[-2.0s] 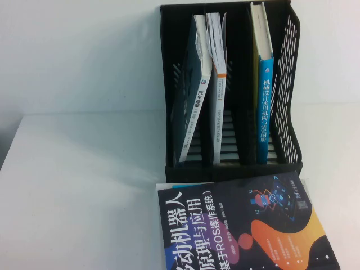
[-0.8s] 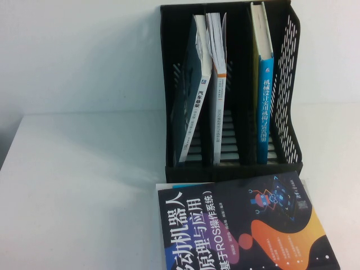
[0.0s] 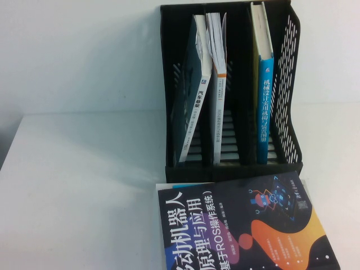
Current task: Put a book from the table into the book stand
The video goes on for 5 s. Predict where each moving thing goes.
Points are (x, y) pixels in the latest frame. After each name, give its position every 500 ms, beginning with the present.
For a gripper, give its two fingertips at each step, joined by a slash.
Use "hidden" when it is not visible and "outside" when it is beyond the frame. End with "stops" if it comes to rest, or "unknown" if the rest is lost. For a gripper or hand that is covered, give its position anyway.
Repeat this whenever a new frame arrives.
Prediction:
robot's left gripper: outside outside outside outside outside (5, 172)/(5, 172) (92, 195)/(92, 195) (99, 185)/(99, 185) (98, 193)/(98, 193) (92, 206)/(92, 206) (91, 210)/(91, 210)
robot's right gripper: outside outside outside outside outside outside outside (338, 196)/(338, 196) (313, 192)/(313, 192) (309, 200)/(309, 200) (311, 200)/(311, 200)

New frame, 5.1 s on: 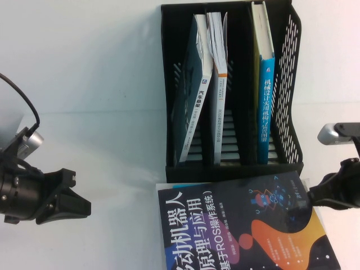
dark robotics book with orange and purple cover: (244, 229) (235, 229) (224, 234) (221, 235) (209, 236) (190, 238) (189, 239) (189, 239) (189, 238) (179, 224) (143, 167)
robot's left gripper: (91, 211)/(91, 211) (88, 215)/(88, 215) (89, 214)/(89, 214) (90, 213)/(90, 213) (89, 213)/(89, 213) (88, 213)/(89, 213) (75, 233)/(98, 215) (111, 249)/(131, 224) (133, 237)/(137, 228) (126, 209)/(129, 205) (111, 124)/(118, 122)
robot's right gripper: (307, 204)/(307, 204) (297, 201)/(297, 201) (292, 207)/(292, 207) (297, 213)/(297, 213) (286, 216)/(286, 216) (267, 221)/(267, 221) (279, 227)/(279, 227) (278, 231)/(278, 231) (276, 234)/(276, 234) (291, 164)/(291, 164) (330, 124)/(330, 124)

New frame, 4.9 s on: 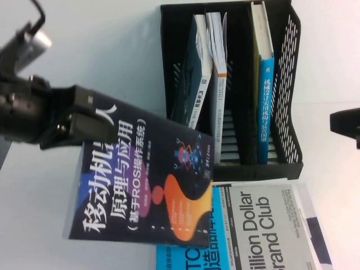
dark robotics book with orange and purple cover: (143, 173) (141, 142) (128, 52) (148, 52) (160, 79) (171, 86) (186, 94) stops
dark book with white spine: (193, 89) (193, 89) (193, 89) (195, 89) (200, 88) stops
grey book with orange stripe: (218, 86) (218, 86) (218, 86) (222, 86) (237, 87) stops
robot's left gripper: (107, 136)/(114, 133) (108, 95)/(116, 94) outside (132, 7)/(140, 5) (148, 33)/(155, 31) (145, 12)/(174, 4) (125, 27)/(126, 27) (106, 121)/(106, 121) (96, 204)/(96, 204) (98, 211)/(98, 211) outside
robot's right gripper: (329, 125)/(329, 125) (327, 137)/(327, 137) (327, 140)/(327, 140) (329, 141)/(329, 141) (330, 151)/(330, 151) (330, 162)/(330, 162) (351, 160)/(351, 160) outside outside outside outside

